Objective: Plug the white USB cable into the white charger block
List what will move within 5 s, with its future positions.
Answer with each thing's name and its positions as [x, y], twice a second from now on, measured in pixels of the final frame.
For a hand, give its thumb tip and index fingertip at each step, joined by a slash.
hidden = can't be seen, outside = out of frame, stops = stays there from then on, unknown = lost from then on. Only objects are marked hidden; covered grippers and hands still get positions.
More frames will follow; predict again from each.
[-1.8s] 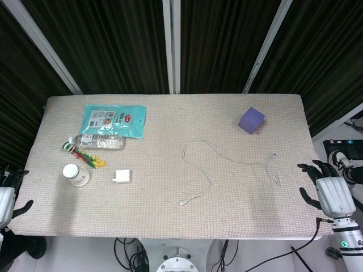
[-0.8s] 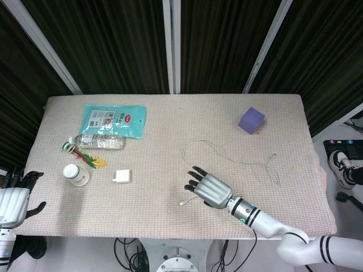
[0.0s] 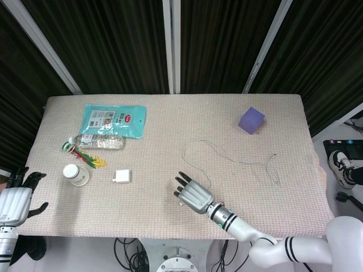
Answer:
white USB cable: [227, 157] [227, 157] [227, 157] [227, 157] [228, 156] [229, 157] [233, 157] stops
left robot hand: [48, 203]/[46, 175] [48, 203]/[46, 175] [48, 203]/[46, 175] [48, 203]/[46, 175] [55, 198]/[56, 169] [73, 189]/[77, 161] [106, 185]/[114, 160] [121, 185]/[127, 163] [123, 184]/[123, 165] [124, 180]/[121, 165] [124, 180]/[120, 165]
right robot hand: [186, 203]/[175, 194] [186, 203]/[177, 197] [186, 204]/[177, 197] [185, 204]/[177, 197] [188, 199]/[181, 192] [197, 191]/[191, 185] [218, 171]/[213, 165] [227, 163]/[222, 156] [227, 164]/[222, 158] [228, 165]/[223, 159] [229, 165]/[225, 159]

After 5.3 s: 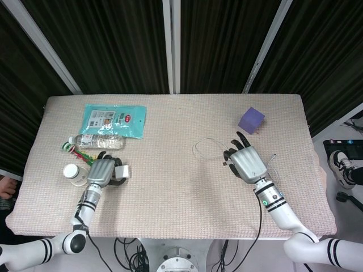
white USB cable: [235, 157] [234, 158] [229, 156] [226, 154] [226, 153] [225, 153] [225, 153] [225, 152] [225, 152] [225, 153] [221, 154]
white charger block: [122, 172] [126, 168] [143, 159] [155, 156] [160, 154] [162, 152] [162, 151] [162, 152] [162, 152] [162, 152] [152, 154]
left robot hand: [125, 178]/[120, 165] [130, 175]/[125, 160] [147, 166]/[142, 151] [158, 164]/[153, 148] [163, 162]/[158, 146] [166, 160]/[160, 144] [166, 159]/[160, 143] [166, 160]/[161, 144] [167, 160]/[162, 144] [166, 159]/[161, 143] [155, 162]/[152, 145]
right robot hand: [230, 165]/[226, 159] [220, 166]/[216, 160] [191, 163]/[187, 158] [179, 158]/[176, 152] [177, 155]/[174, 150] [176, 154]/[173, 148] [176, 153]/[173, 148] [174, 153]/[172, 147] [173, 153]/[170, 147] [176, 160]/[170, 136] [191, 161]/[183, 131]

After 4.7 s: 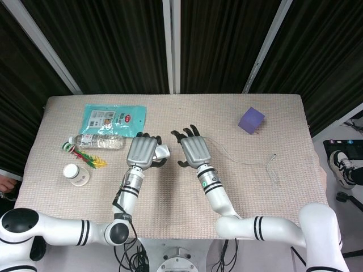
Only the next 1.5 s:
white USB cable: [225, 153] [220, 154] [216, 155] [216, 156]
white charger block: [162, 152] [147, 155] [143, 161] [142, 162]
left robot hand: [166, 159]/[160, 143] [150, 163]/[148, 147] [127, 162]/[127, 138] [70, 176]/[66, 148]
right robot hand: [178, 162]/[171, 132] [197, 161]/[189, 130] [225, 160]/[218, 128] [275, 173]/[274, 141]

